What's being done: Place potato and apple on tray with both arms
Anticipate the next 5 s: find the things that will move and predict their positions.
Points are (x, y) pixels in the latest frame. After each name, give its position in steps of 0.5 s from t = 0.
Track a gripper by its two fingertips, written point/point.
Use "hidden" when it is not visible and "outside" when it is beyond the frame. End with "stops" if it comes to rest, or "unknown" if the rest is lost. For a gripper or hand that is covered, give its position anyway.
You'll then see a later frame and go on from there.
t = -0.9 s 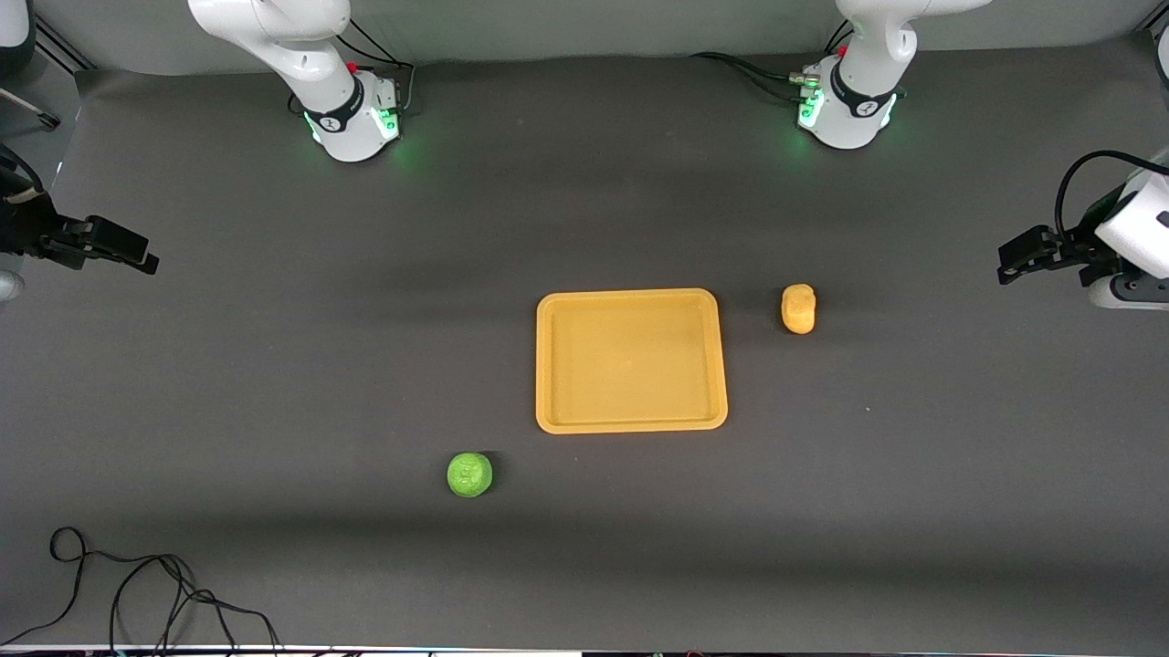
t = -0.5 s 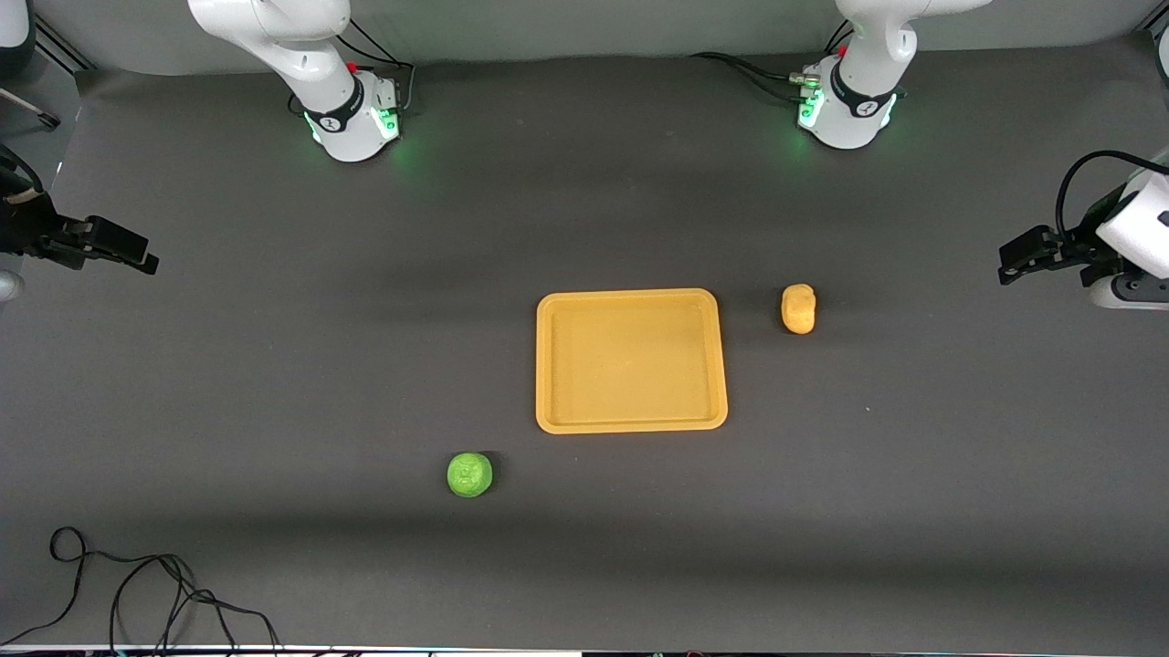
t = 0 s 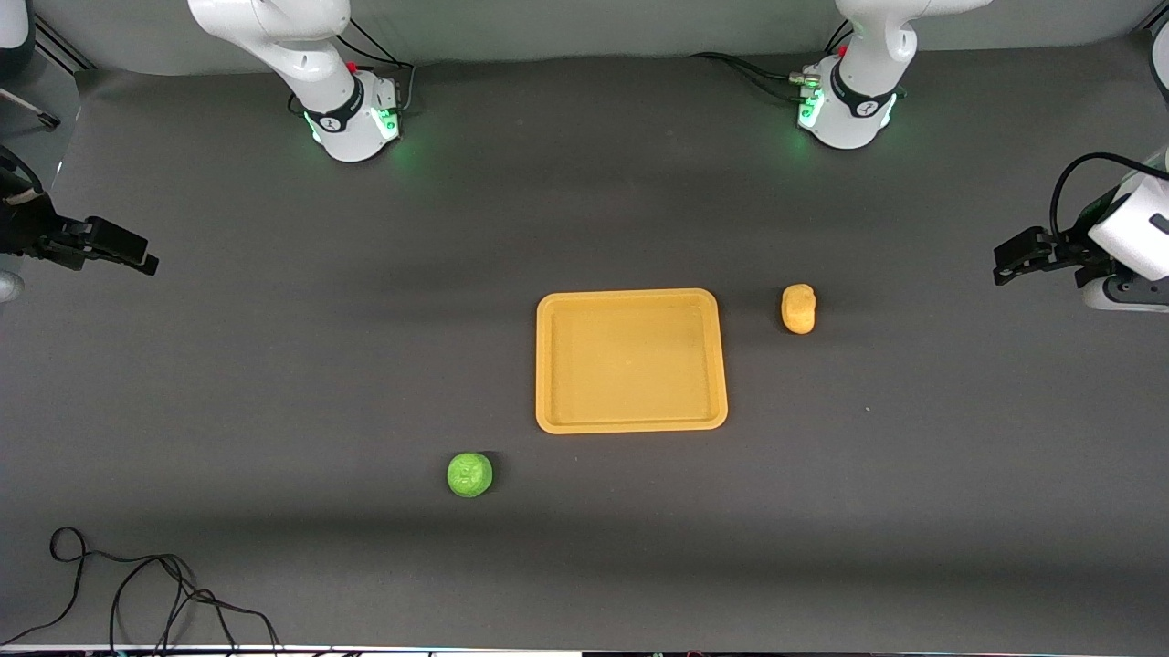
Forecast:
yellow potato: (798, 308) (798, 308) (798, 308) (798, 308) (796, 310) (785, 317) (729, 345) hidden hidden hidden (674, 393)
green apple: (469, 474) (469, 474) (469, 474) (469, 474) (469, 474) (469, 474) (469, 474) (469, 474) (461, 473) (447, 472) (451, 433)
robot's left gripper: (1001, 278)/(1076, 280) (941, 288)/(1005, 293) (846, 297)/(899, 304) (784, 301)/(829, 310) (781, 305)/(811, 311) (786, 307)/(818, 309) (709, 343)/(741, 342) (672, 374)/(701, 372) (682, 378)/(715, 377) (680, 398)/(734, 393) (891, 334)/(962, 321)
robot's right gripper: (85, 264)/(152, 268) (84, 265)/(151, 270) (85, 268)/(153, 273) (155, 321)/(222, 318) (298, 383)/(367, 379) (369, 411)/(433, 410) (404, 447)/(460, 448) (427, 466)/(478, 467) (442, 473)/(491, 473) (447, 481)/(482, 480) (385, 437)/(427, 438)

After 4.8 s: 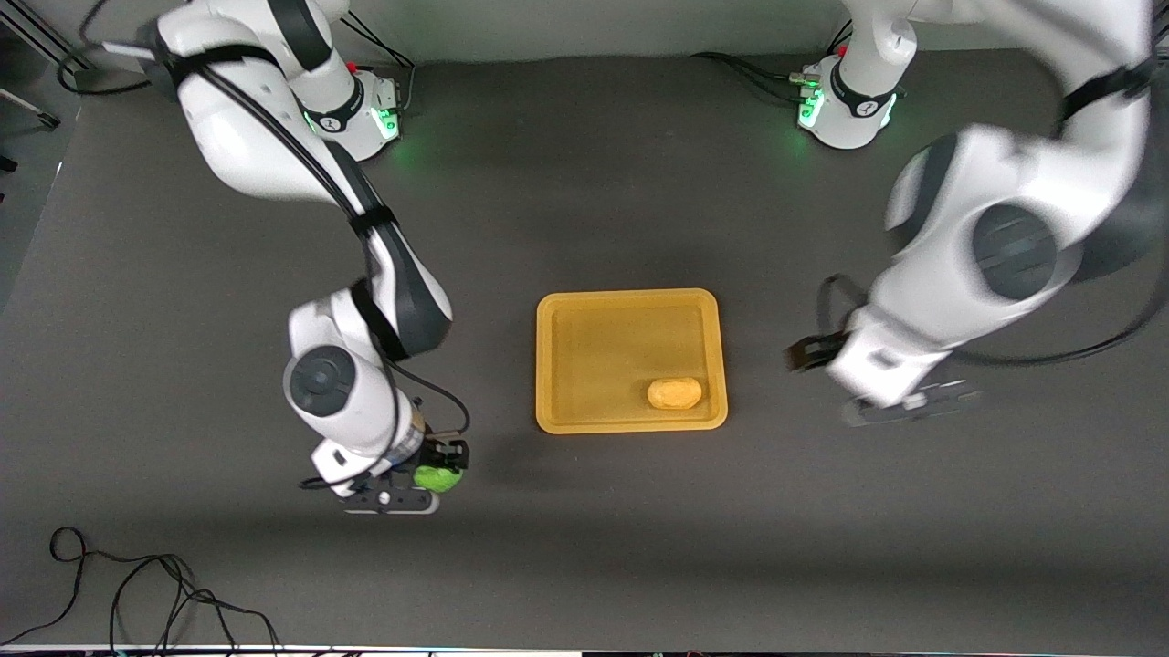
green apple: (438, 471) (475, 364) (530, 313) (610, 330) (613, 344) (605, 358) stops
robot's left gripper: (804, 366)/(870, 355) (961, 296)/(1035, 284) (989, 268)/(1064, 255) (1014, 235)/(1093, 230) (1035, 210)/(1118, 205) (1034, 245)/(1117, 243) (1041, 240)/(1125, 240) (1037, 230)/(1120, 230) (1048, 218)/(1131, 220) (1068, 214)/(1153, 216) (1068, 214)/(1153, 216)
robot's right gripper: (416, 468)/(454, 469) (366, 361)/(412, 362) (547, 270)/(589, 276) (600, 319)/(636, 327) (600, 350)/(633, 357) (592, 359)/(624, 366) (577, 362)/(624, 374) (541, 321)/(598, 338) (400, 265)/(469, 279) (161, 264)/(233, 266) (67, 271)/(140, 271)

